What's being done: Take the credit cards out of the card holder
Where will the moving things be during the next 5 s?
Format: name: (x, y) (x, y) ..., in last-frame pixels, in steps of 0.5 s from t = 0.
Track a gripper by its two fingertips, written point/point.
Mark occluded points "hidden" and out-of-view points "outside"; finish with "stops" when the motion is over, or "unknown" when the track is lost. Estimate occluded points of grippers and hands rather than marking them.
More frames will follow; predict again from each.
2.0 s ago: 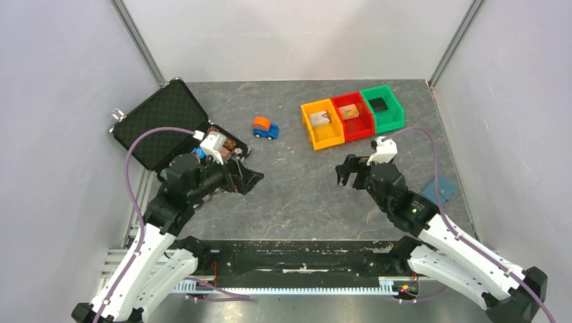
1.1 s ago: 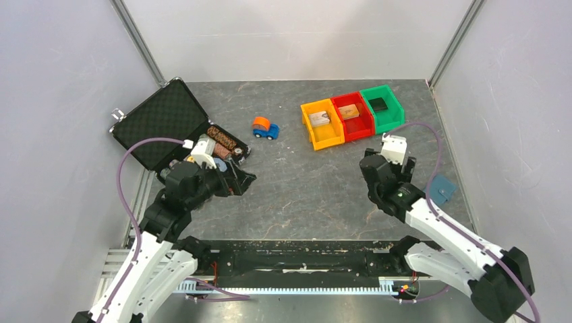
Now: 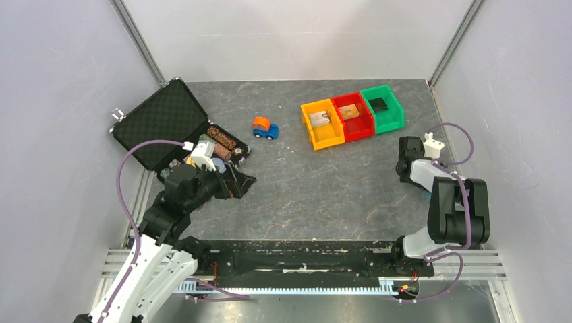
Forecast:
blue card holder: (440, 190) hidden hidden hidden hidden (316, 211) (316, 211) (316, 211) (316, 211) (312, 210) (300, 209)
robot's left gripper: (235, 177)/(254, 178) (235, 177)/(254, 178) (234, 177)/(253, 178) (233, 177)/(252, 178) (232, 177)/(252, 179) (231, 177)/(251, 178) (231, 177)/(251, 178) (231, 177)/(251, 178) (231, 177)/(251, 179) (236, 181)/(256, 182) (259, 192)/(278, 192)
robot's right gripper: (418, 181)/(436, 189) (424, 185)/(431, 189) (425, 187)/(425, 187) (380, 182)/(380, 182) (319, 205)/(319, 205) (304, 207)/(309, 206) (317, 204)/(325, 203) (315, 206)/(323, 205) (320, 205)/(320, 205) (315, 205)/(315, 205) (308, 200)/(308, 200)

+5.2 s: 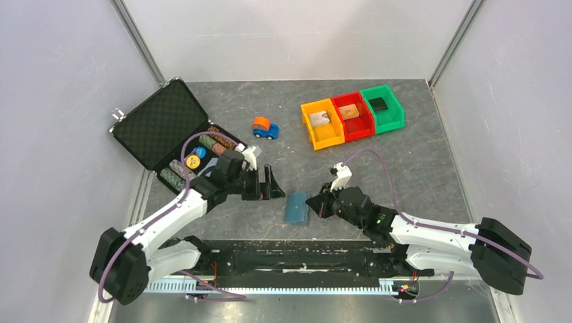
blue card holder: (297, 209) (293, 209) (292, 209) (294, 207) (294, 206) (293, 208) (294, 207) (295, 207) (298, 206) (305, 203) (308, 205)
robot's left gripper: (266, 196)/(284, 195) (277, 198)/(293, 198) (279, 202)/(294, 202) (278, 206)/(288, 207) (273, 206)/(284, 207) (279, 206)/(285, 205) (278, 206)/(286, 204) (281, 206)/(296, 207) (282, 204)/(291, 206) (284, 208)/(284, 208) (290, 212)/(290, 212)
robot's right gripper: (307, 200)/(307, 200) (303, 200)/(303, 200) (303, 201)/(303, 201) (314, 196)/(314, 196) (323, 196)/(331, 194) (305, 206)/(315, 202) (297, 207)/(305, 205) (307, 211)/(316, 208) (321, 211)/(321, 211) (335, 201)/(337, 200) (321, 194)/(330, 192)

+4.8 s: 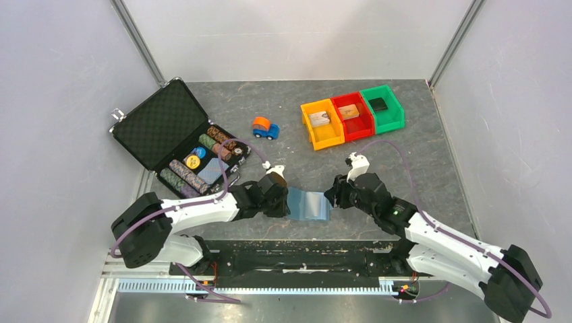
robot's left gripper: (289, 212)/(289, 212) (291, 213)/(291, 213) (291, 213)/(291, 213) (291, 213)/(291, 213) (292, 214)/(292, 214) (294, 215)/(295, 215) (280, 210)/(294, 204) (285, 202)/(301, 198) (294, 203)/(295, 203) stops
robot's right gripper: (325, 193)/(334, 191) (318, 207)/(330, 206) (317, 208)/(325, 207) (317, 208)/(325, 208) (311, 208)/(319, 207) (302, 210)/(309, 208) (300, 213)/(305, 210) (296, 217)/(302, 213) (298, 216)/(304, 211) (316, 206)/(325, 203) (318, 207)/(327, 205)

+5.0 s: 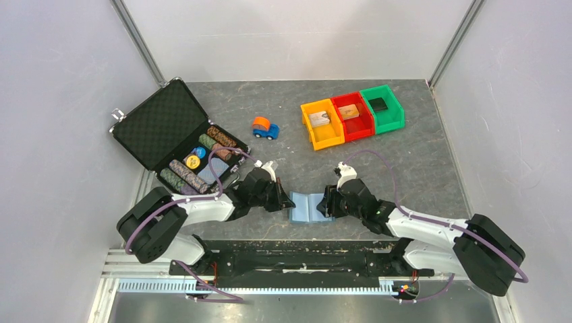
robot's right gripper: (318, 207)/(327, 205) (315, 205)/(324, 204) (309, 206)/(316, 205) (301, 207)/(307, 206) (305, 209)/(312, 207) (314, 207)/(322, 205) (321, 206)/(330, 204) (319, 206)/(327, 204) (317, 204)/(323, 202) (310, 205)/(317, 203) (310, 207)/(314, 206)

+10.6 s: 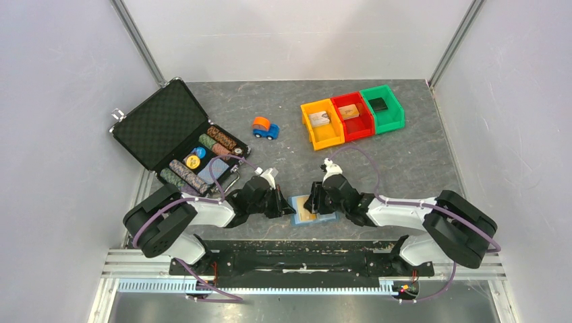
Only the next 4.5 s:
gold credit card: (306, 209) (306, 210) (309, 209) (312, 209) (311, 210) (314, 209) (319, 200) (327, 186) (347, 153) (364, 125)
robot's left gripper: (295, 211)/(295, 211) (295, 211)/(295, 211) (295, 211)/(295, 211) (295, 211)/(295, 211) (295, 211)/(295, 211) (295, 211)/(295, 211) (295, 211)/(295, 211) (290, 212)/(292, 212) (286, 207)/(293, 206) (275, 188)/(285, 190)
robot's right gripper: (305, 206)/(312, 205) (311, 206)/(311, 206) (316, 206)/(316, 206) (318, 207)/(318, 207) (316, 208)/(316, 208) (319, 206)/(319, 206) (325, 202)/(325, 202) (330, 189)/(330, 189) (344, 162)/(344, 162) (369, 125)/(369, 125)

